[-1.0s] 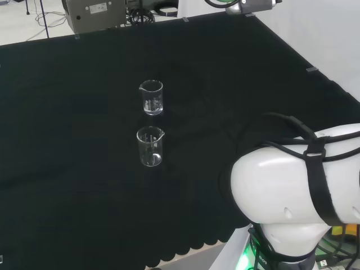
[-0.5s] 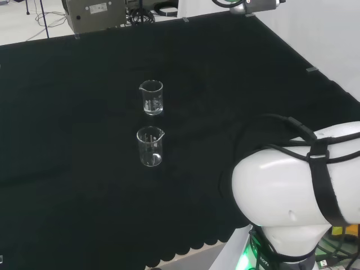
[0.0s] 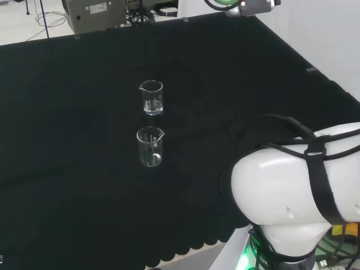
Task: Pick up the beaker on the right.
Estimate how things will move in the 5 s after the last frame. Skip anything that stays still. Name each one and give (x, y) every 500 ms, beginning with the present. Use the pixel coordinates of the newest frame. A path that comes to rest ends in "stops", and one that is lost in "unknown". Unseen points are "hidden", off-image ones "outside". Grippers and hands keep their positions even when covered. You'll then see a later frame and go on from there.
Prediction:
robot's hand: outside outside (192, 3) (192, 37) (189, 35) (172, 62) (157, 67) (152, 73) (157, 82) (155, 87) (151, 89)

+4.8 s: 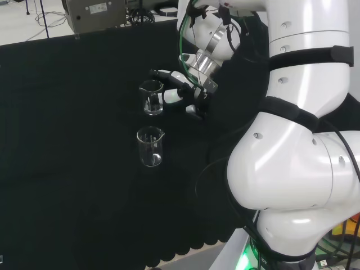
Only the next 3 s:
glass beaker with clear liquid: (152, 97) (151, 97) (150, 97) (150, 96) (151, 95) (154, 90) (156, 81)
robot's hand: (152, 89) (149, 92) (147, 93) (147, 93) (145, 92) (149, 87) (149, 75)

